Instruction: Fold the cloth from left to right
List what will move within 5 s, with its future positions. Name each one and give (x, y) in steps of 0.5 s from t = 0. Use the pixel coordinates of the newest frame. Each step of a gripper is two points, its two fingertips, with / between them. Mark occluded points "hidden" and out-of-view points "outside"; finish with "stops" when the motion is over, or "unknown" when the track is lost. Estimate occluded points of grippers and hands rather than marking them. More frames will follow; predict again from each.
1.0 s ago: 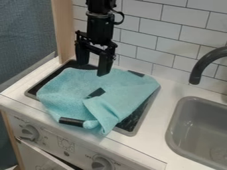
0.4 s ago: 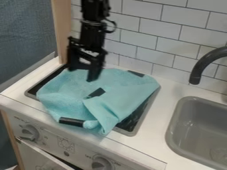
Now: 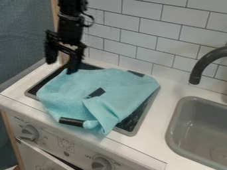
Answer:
light blue cloth: (96, 96) (96, 96) (96, 96) (95, 95) (92, 94) (89, 93) (88, 92) (91, 92) (94, 93) (96, 95) (99, 98)
black robot gripper: (50, 64)/(71, 73) (43, 69)/(63, 78) (41, 75)/(59, 82) (46, 79)/(58, 85) (50, 80)/(56, 84) (50, 76)/(55, 80) (54, 71)/(59, 76) (79, 64)/(85, 69) (89, 70)/(98, 77) (95, 78)/(106, 89) (101, 87)/(115, 101)

